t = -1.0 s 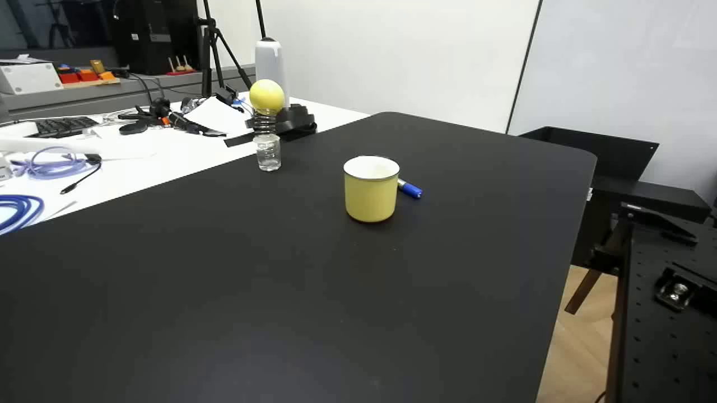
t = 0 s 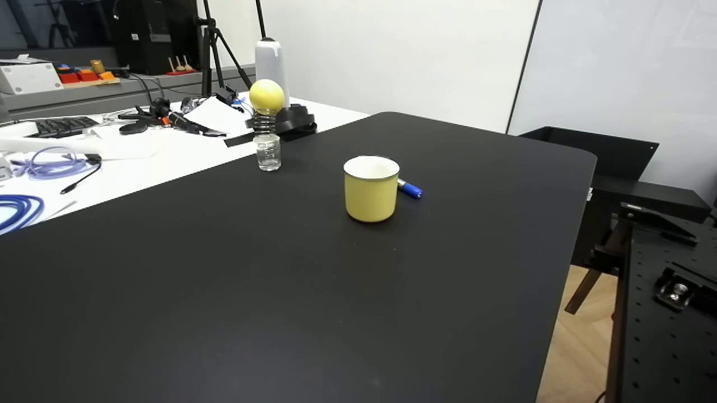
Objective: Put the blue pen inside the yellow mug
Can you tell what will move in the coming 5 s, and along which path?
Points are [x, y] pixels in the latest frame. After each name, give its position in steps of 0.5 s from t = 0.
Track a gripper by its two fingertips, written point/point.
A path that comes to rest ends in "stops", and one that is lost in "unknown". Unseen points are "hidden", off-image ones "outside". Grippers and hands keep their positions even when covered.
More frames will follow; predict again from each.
gripper: outside outside outside outside outside [466, 47]/[425, 39] [439, 97]/[400, 95] [438, 106]/[399, 105] [440, 134]/[405, 139] [429, 155]/[397, 164] [423, 162]/[391, 172]

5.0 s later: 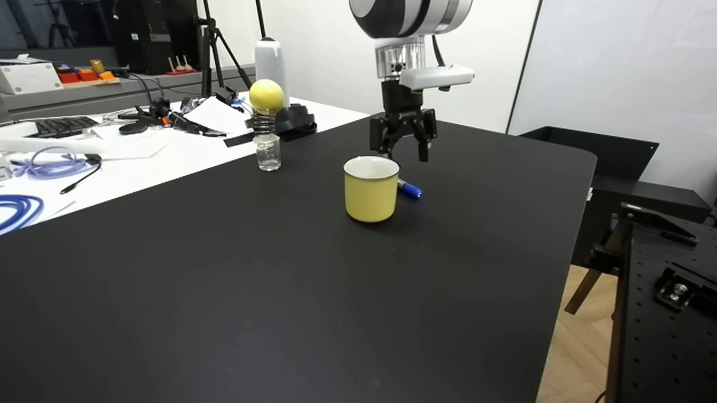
blue pen: [395, 181] [395, 181] [395, 181] [395, 175] [393, 162] [394, 126] [398, 107] [405, 119] [410, 132] [409, 138] [404, 150]
gripper: [423, 162]/[391, 172] [421, 169]/[390, 180] [414, 181]/[394, 189] [404, 183]/[398, 185] [398, 164]/[392, 167] [397, 125]/[390, 128] [399, 111]/[391, 111] [405, 125]/[398, 123] [415, 141]/[407, 140] [413, 147]/[405, 146] [408, 157]/[400, 157]

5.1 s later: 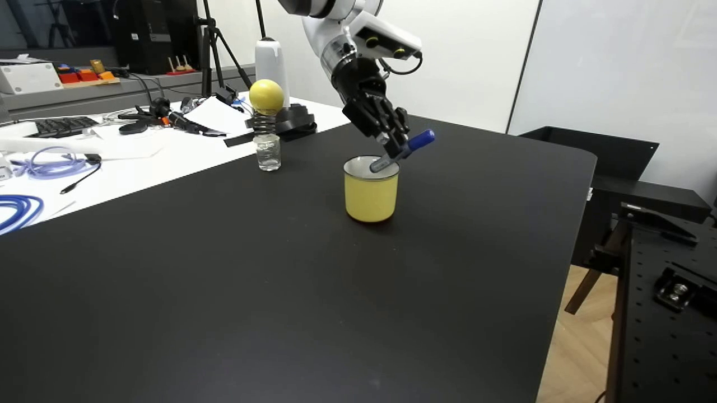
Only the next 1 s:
blue pen: [403, 151] [389, 169] [376, 184]
gripper: [408, 158]/[398, 158] [399, 152]/[372, 152] [376, 107]/[345, 111]

